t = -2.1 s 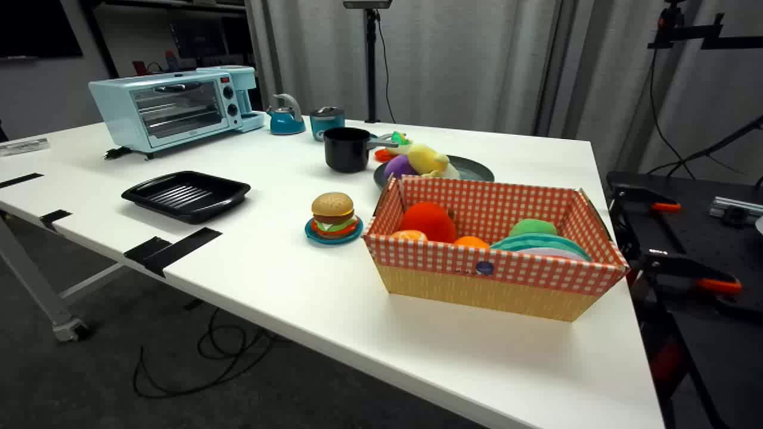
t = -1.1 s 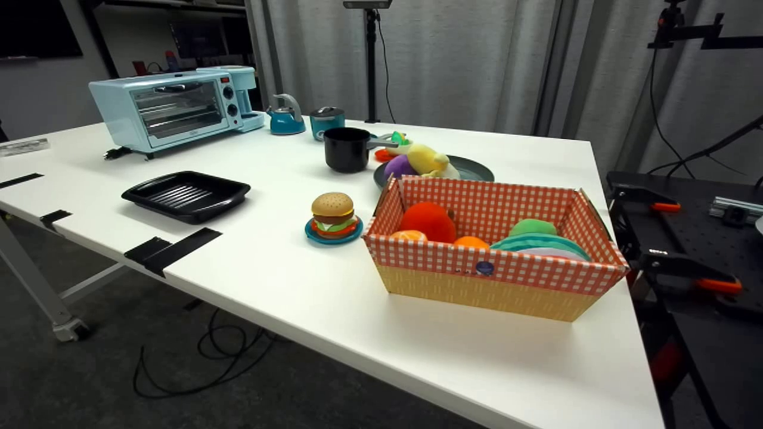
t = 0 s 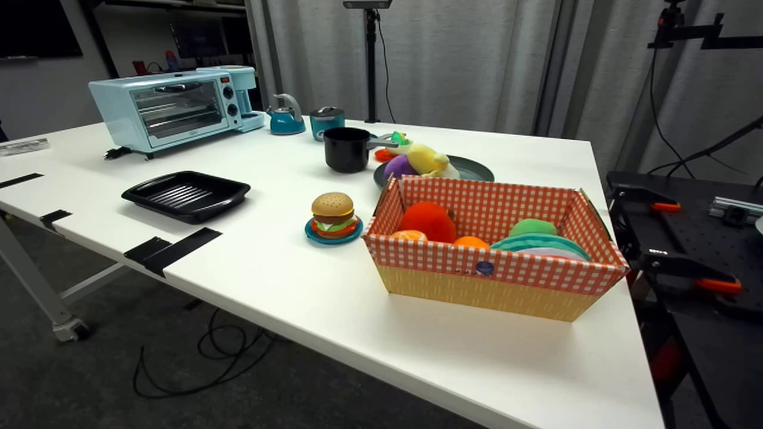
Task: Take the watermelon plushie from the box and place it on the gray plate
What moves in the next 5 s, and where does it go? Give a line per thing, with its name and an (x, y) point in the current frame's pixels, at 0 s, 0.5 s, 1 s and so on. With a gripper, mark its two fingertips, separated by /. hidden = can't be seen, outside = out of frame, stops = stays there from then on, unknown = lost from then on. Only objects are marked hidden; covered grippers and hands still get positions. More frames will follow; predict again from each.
gripper: outside outside (586, 32)/(617, 31) (562, 84)/(595, 91) (551, 126)/(586, 142) (552, 129)/(587, 145) (548, 147)/(585, 168) (527, 163)/(558, 187) (529, 179)/(561, 206) (533, 193)/(568, 224) (535, 206)/(568, 239)

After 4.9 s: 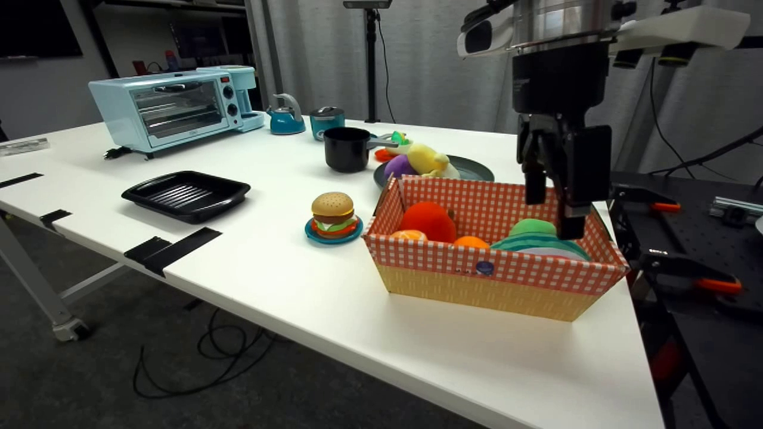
watermelon slice plushie: (540, 255) (539, 255) (534, 253) (534, 253) (534, 253) (536, 254) (542, 259) (538, 257) (535, 254) (515, 237) (493, 209)
red checkered box: (494, 248) (493, 248) (489, 244) (489, 244) (489, 244) (489, 244) (492, 249) (492, 249) (492, 249) (483, 238) (473, 225)
red fruit plushie: (427, 228) (427, 227) (424, 225) (424, 225) (424, 225) (424, 225) (428, 228) (426, 225) (426, 225) (416, 216) (408, 210)
green fruit plushie: (533, 238) (533, 238) (529, 236) (529, 236) (529, 236) (529, 236) (533, 241) (525, 239) (521, 237) (515, 234) hidden
toy orange half: (471, 250) (471, 250) (467, 248) (467, 248) (467, 248) (467, 248) (472, 251) (468, 250) (467, 250) (457, 234) (448, 221)
gripper: (536, 204)/(569, 237) (533, 218)/(564, 254) (522, 217)/(549, 250) (514, 207)/(535, 235) (515, 211)/(540, 239) (518, 215)/(545, 245) (526, 228)/(560, 262) (542, 255)/(559, 273) (545, 262)/(549, 267) (527, 242)/(530, 246) (510, 216)/(511, 219)

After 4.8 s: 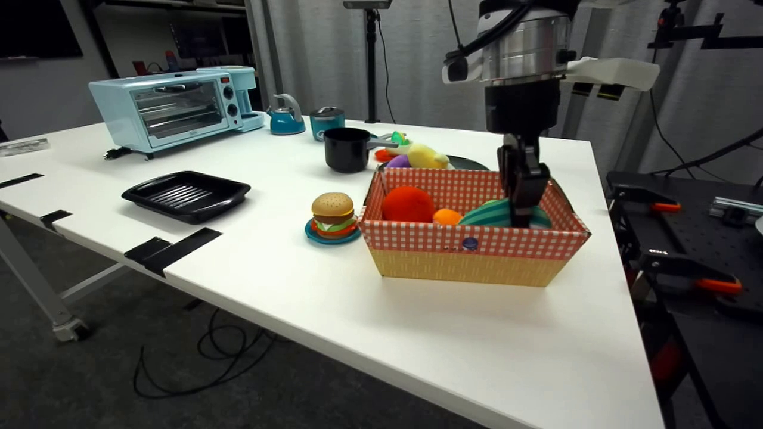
watermelon slice plushie: (504, 223) (476, 188) (473, 172) (471, 156) (469, 140) (465, 122) (465, 125) (465, 130) (466, 140) (470, 160) (467, 161)
red checkered box: (473, 226) (472, 223) (470, 220) (467, 216) stops
toy orange half: (448, 223) (448, 218) (448, 213) (448, 207) stops
gripper: (517, 226)/(519, 230) (492, 193)/(493, 196) (481, 160)/(482, 163) (489, 149)/(489, 151) (483, 140)/(483, 142) (476, 124)/(475, 126) (483, 124)/(482, 127) (482, 134)/(481, 136) (473, 134)/(471, 143) (469, 124)/(464, 145) (466, 120)/(460, 142)

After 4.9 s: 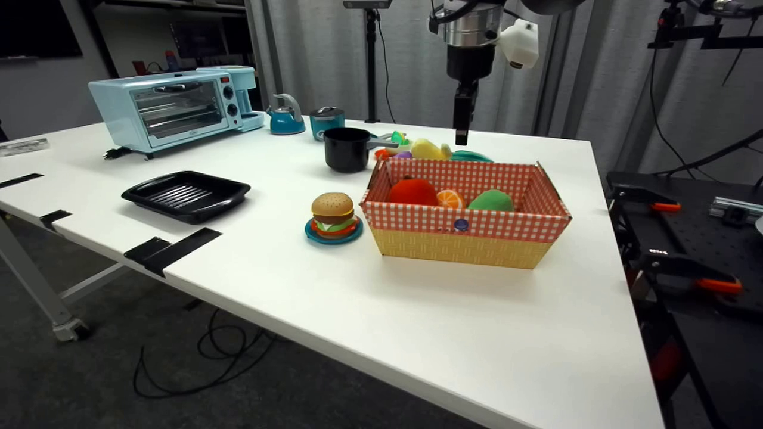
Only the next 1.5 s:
gripper: (466, 121)/(461, 143) (458, 108)/(452, 130) (457, 92)/(451, 114) (465, 90)/(459, 112)

